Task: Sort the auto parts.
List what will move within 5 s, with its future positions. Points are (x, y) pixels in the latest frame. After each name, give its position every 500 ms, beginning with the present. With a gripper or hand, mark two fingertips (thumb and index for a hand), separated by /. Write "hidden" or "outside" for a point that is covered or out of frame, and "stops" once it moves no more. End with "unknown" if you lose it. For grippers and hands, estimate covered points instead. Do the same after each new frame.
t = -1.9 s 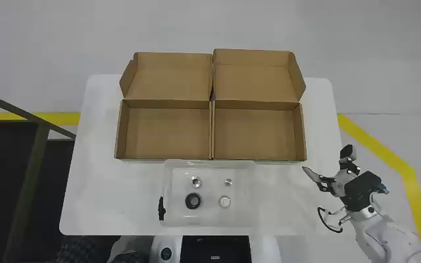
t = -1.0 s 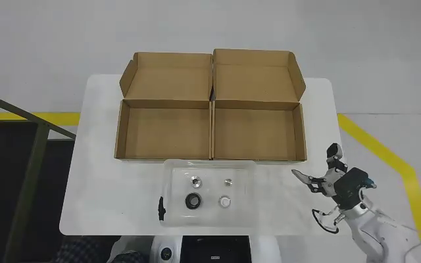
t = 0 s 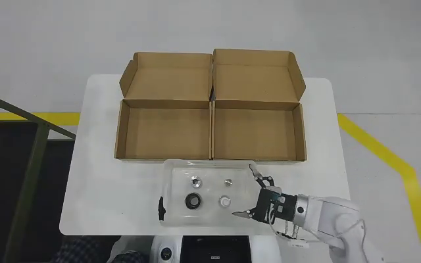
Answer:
white plastic spray bottle: (225, 201) (225, 201) (225, 201) (225, 201) (225, 201) (225, 201) (224, 191) (222, 178) (242, 154) (250, 143) (244, 139)
robot's right gripper: (233, 215)/(247, 166) (223, 220)/(233, 171) (222, 218)/(232, 171) (222, 217)/(230, 176) (219, 212)/(224, 184) (218, 206)/(220, 192) (215, 205)/(217, 190) (213, 190)/(217, 173) (242, 152)/(248, 137) (249, 145)/(256, 131) (235, 142)/(243, 129)

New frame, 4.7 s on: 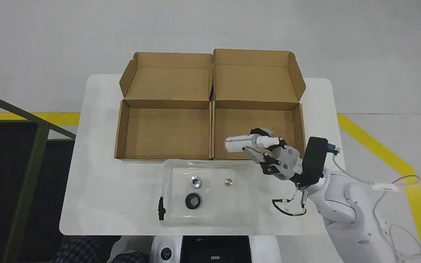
white plastic spray bottle: (249, 143) (241, 136) (232, 129) (229, 126) stops
robot's right gripper: (245, 146)/(252, 131) (231, 137)/(239, 124) (224, 129)/(233, 118) (223, 126)/(231, 117) (219, 130)/(231, 117) (216, 145)/(241, 110) (217, 185)/(234, 138) (218, 211)/(229, 163) (221, 212)/(229, 168) (221, 206)/(228, 169) (223, 196)/(227, 173)

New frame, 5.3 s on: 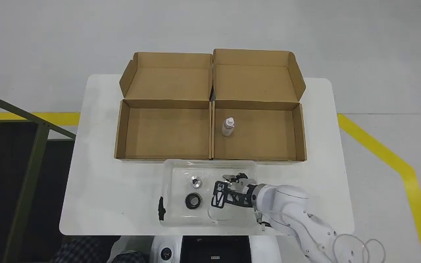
small yellowish bottle with silver cap: (228, 182) (222, 184) (213, 186) (223, 166) (234, 153) (239, 147) hidden hidden hidden hidden (246, 133)
robot's right gripper: (224, 188)/(227, 176) (220, 185)/(220, 181) (207, 189)/(208, 185) (222, 166)/(223, 162) (238, 152)/(240, 147) (242, 143)/(245, 139) (249, 131)/(251, 128) (246, 132)/(248, 129) (238, 138)/(248, 123) (236, 143)/(252, 119) (220, 177)/(233, 147)

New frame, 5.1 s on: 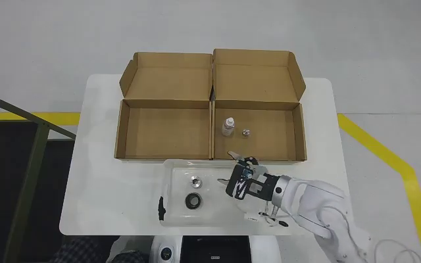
dark cylindrical metal sleeve: (193, 201) (193, 201) (193, 201) (192, 201) (190, 202) (194, 197) (206, 184) (218, 170) (227, 159) (227, 152) (213, 149)
robot's right gripper: (218, 181)/(230, 151) (204, 202)/(210, 174) (197, 213)/(200, 186) (191, 217)/(192, 190) (190, 211)/(190, 190) (186, 213)/(187, 192) (195, 200)/(199, 176) (211, 179)/(219, 155) (221, 168)/(230, 143) (219, 163)/(229, 139) (206, 160)/(214, 137)

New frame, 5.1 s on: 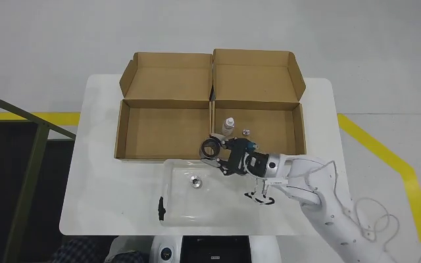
dark cylindrical metal sleeve: (210, 149) (203, 137) (195, 138) (194, 141) stops
robot's right gripper: (202, 158)/(210, 136) (195, 146)/(204, 127) (189, 146)/(197, 129) (187, 147)/(195, 130) (188, 147)/(195, 130) (186, 147)/(194, 129) (177, 160)/(185, 136) (185, 191)/(190, 166) (195, 194)/(199, 169) (193, 193)/(198, 168) (192, 192)/(195, 173)

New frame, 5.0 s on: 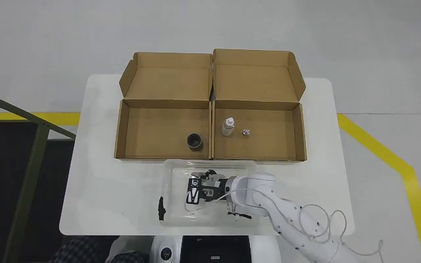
silver metal bushing: (195, 181) (195, 182) (193, 182) (197, 173) (202, 162) (205, 150) (202, 138) (199, 125) hidden hidden hidden
human hand: outside outside outside outside outside outside outside outside (27, 257)/(59, 244) (33, 254)/(64, 242) (44, 248)/(72, 238)
robot's right gripper: (192, 192)/(195, 173) (191, 188)/(193, 176) (188, 189)/(189, 176) (189, 184)/(191, 170) (195, 171)/(198, 156) (200, 158)/(205, 142) (196, 150)/(201, 134) (194, 130)/(199, 116) (187, 122)/(192, 110) stops

